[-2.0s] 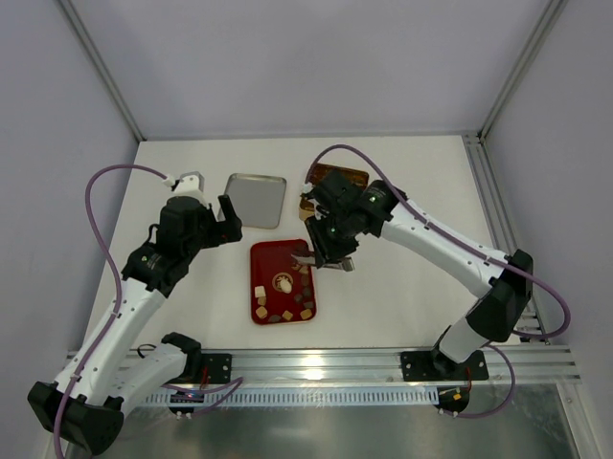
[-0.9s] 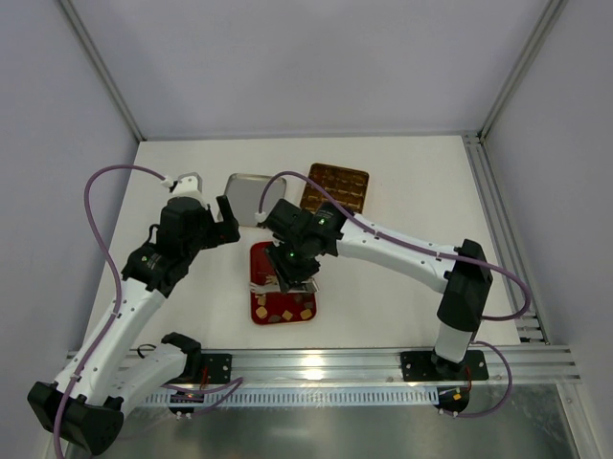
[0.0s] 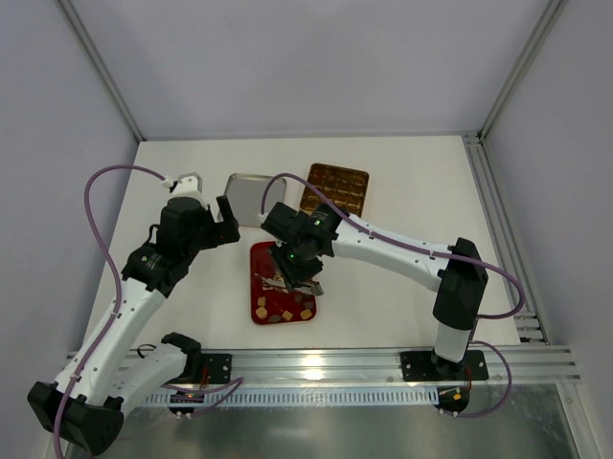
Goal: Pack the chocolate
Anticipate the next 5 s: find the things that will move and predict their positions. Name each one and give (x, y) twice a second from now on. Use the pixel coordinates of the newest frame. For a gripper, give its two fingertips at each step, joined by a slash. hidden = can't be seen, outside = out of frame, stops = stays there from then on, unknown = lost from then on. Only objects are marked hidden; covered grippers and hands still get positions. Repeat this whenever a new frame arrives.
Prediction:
metal tongs: (290, 285) (291, 284) (292, 284) (292, 284) (295, 281) (296, 279) (296, 279) (296, 279) (297, 274) (303, 260) (322, 226)
white square chocolate: (266, 285) (268, 283) (269, 281) (269, 280) (272, 279) (273, 278) (273, 278) (273, 278) (275, 276) (279, 261) (297, 222)
robot's right gripper: (290, 288)/(301, 282) (290, 289)/(302, 282) (289, 289)/(300, 283) (290, 288)/(299, 283) (295, 283)/(304, 278) (295, 283)/(306, 277) (295, 283)/(305, 277) (296, 283)/(305, 277) (297, 278)/(305, 274) (302, 264)/(309, 261) (318, 232)/(326, 230)

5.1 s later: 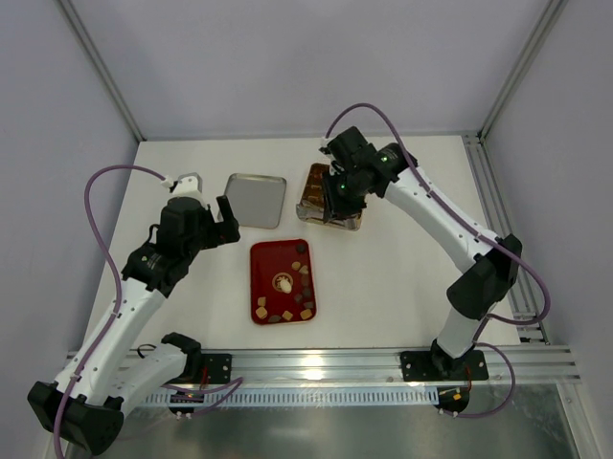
metal tongs: (328, 216) (366, 179) (374, 180) (374, 180) (375, 185) (374, 183) (363, 186) (323, 248) (314, 276) (310, 284) (309, 284)
white square chocolate: (303, 210) (347, 173) (361, 173) (361, 173) (363, 178) (361, 179) (358, 183) hidden (358, 183) stops
robot's right gripper: (327, 220)/(335, 218) (364, 185)/(372, 185) (372, 184)/(379, 185) (372, 184)/(380, 185) (371, 188)/(381, 190) (371, 187)/(381, 189) (362, 183)/(373, 184) (323, 257)/(334, 254) (311, 282)/(322, 277) (309, 291)/(319, 285) (309, 291)/(319, 286)

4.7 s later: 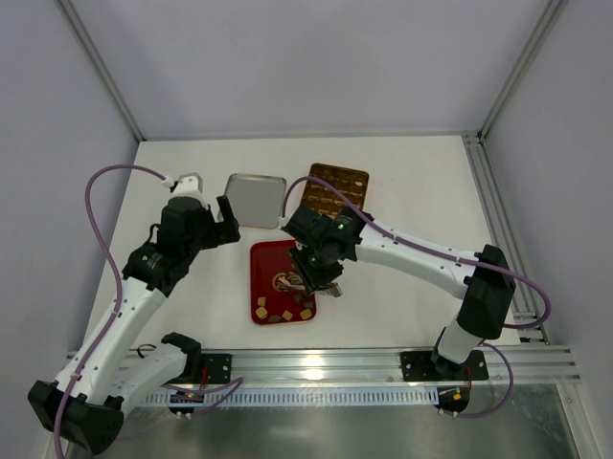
metal tongs: (309, 286) (309, 282) (309, 279) (313, 258) (322, 220) (335, 180) (336, 179) (335, 179) (329, 203) (323, 235) (327, 272)
white oval chocolate: (284, 283) (285, 280) (286, 277) (289, 255) (299, 217) (315, 175) (316, 175) (314, 183) hidden hidden (313, 186)
robot's right gripper: (309, 292)/(320, 285) (310, 291)/(318, 286) (308, 284)/(315, 280) (309, 271)/(317, 267) (330, 208)/(339, 206) (335, 180)/(343, 180) (334, 182)/(342, 182) (332, 183)/(341, 184) (332, 183)/(342, 184) (320, 221)/(331, 219) (324, 279)/(334, 274)

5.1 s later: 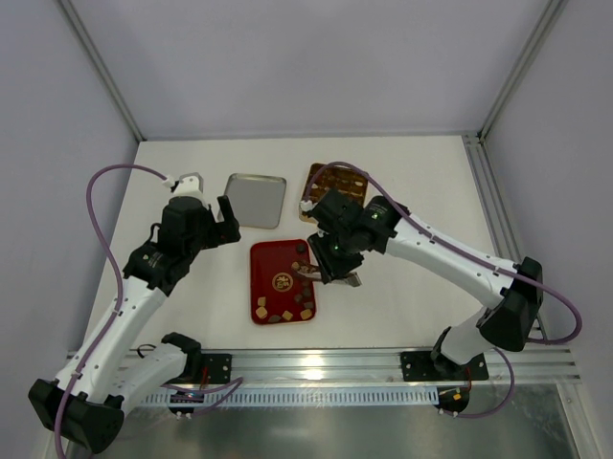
metal tongs: (329, 276) (326, 285) (325, 292) (325, 295) (325, 299) (326, 301) (325, 299) (322, 281) (327, 247) (339, 208) (347, 181)
dark chocolate piece: (298, 298) (298, 298) (298, 298) (298, 298) (298, 298) (298, 298) (298, 296) (296, 278) (303, 242) (320, 201) (331, 173)
robot's right gripper: (325, 281)/(335, 275) (323, 292)/(334, 285) (323, 296)/(334, 290) (321, 302)/(331, 295) (321, 304)/(331, 296) (324, 307)/(334, 300) (324, 306)/(332, 301) (316, 290)/(324, 285) (328, 232)/(337, 229) (344, 185)/(353, 185) (345, 183)/(354, 183)

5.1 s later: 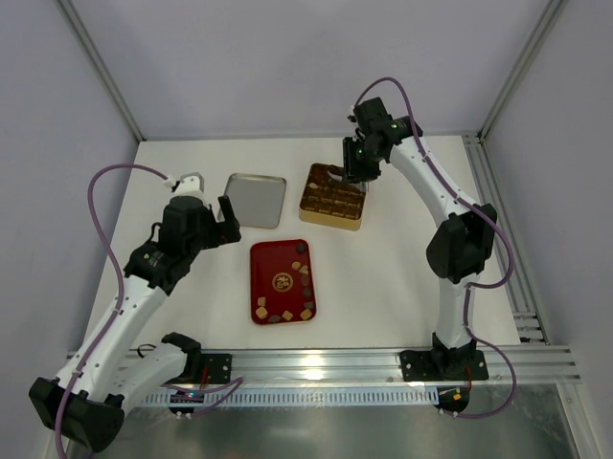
metal tongs: (347, 181) (344, 190) (334, 235) (334, 269) (332, 277) (329, 278) (329, 279) (327, 279) (325, 280) (323, 280) (320, 271)
robot's right gripper: (344, 183)/(354, 183) (342, 184)/(353, 184) (332, 233)/(342, 230) (335, 282)/(345, 276) (330, 283)/(340, 278) (327, 285)/(337, 280) (326, 286)/(336, 280) (325, 284)/(336, 279) (322, 287)/(332, 282) (320, 286)/(328, 281) (317, 279)/(325, 276)

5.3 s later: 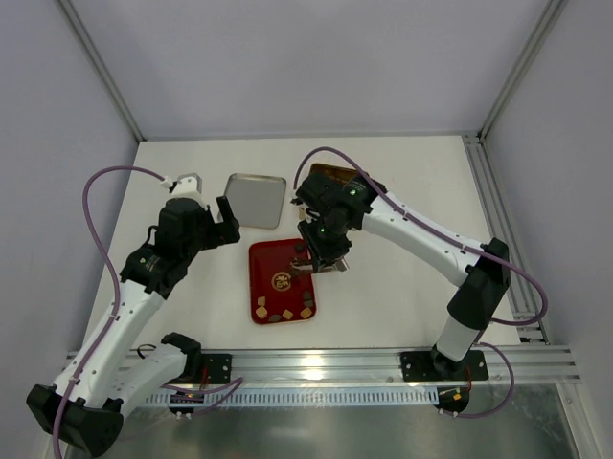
metal tongs: (319, 266) (337, 210) (354, 183) (359, 181) (360, 188) (361, 189) (361, 184) (384, 173) (427, 176) (423, 195) (419, 210)
brown chocolate piece: (296, 269) (312, 206) (336, 178) (344, 176) (345, 182) (345, 185) stops
robot's right gripper: (317, 269)/(325, 265) (336, 214)/(345, 212) (352, 184)/(360, 184) (355, 185)/(363, 186) (357, 191)/(365, 191) (357, 191)/(367, 192) (356, 189)/(367, 190) (380, 168)/(391, 170) (427, 181)/(437, 185) (418, 200)/(432, 206) (410, 217)/(426, 224)

